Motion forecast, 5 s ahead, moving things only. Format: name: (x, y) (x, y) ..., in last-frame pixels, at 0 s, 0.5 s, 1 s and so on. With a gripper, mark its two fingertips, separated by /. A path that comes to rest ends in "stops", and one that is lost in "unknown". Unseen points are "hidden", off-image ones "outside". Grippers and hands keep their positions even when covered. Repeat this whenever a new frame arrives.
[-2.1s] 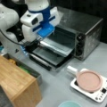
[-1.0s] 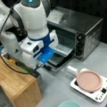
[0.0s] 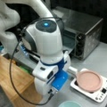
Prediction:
gripper: (51, 91)/(62, 79) (52, 105)/(62, 91) outside/(66, 98) outside/(72, 101) outside outside outside outside outside outside outside

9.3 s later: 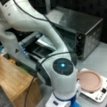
orange toy carrot: hidden hidden hidden (80, 98) (80, 97) (81, 97) (82, 96) (83, 94) (86, 91) (89, 86) (91, 81)
gripper: outside outside (69, 101)/(69, 100) (72, 96)/(73, 96) (73, 95)/(73, 95) (73, 95)/(73, 94) (73, 94)/(74, 94) (76, 91)/(77, 91) (78, 88)/(78, 87) (82, 83)/(82, 83) (85, 78)/(85, 78)

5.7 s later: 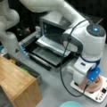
orange toy carrot: (93, 78) (93, 80) (92, 80) (92, 80) (90, 80) (90, 80) (90, 80) (89, 80) stops
gripper: (87, 76)/(87, 76) (86, 77)/(87, 77) (86, 77)/(87, 77) (85, 79)/(87, 76) (82, 82)/(90, 73) (80, 82)/(89, 72) (76, 81)/(85, 70) (61, 94)/(70, 80) (56, 100)/(65, 85) outside/(60, 97) outside

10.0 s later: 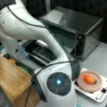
gripper: outside outside outside outside outside/(65, 105) outside outside outside outside outside outside

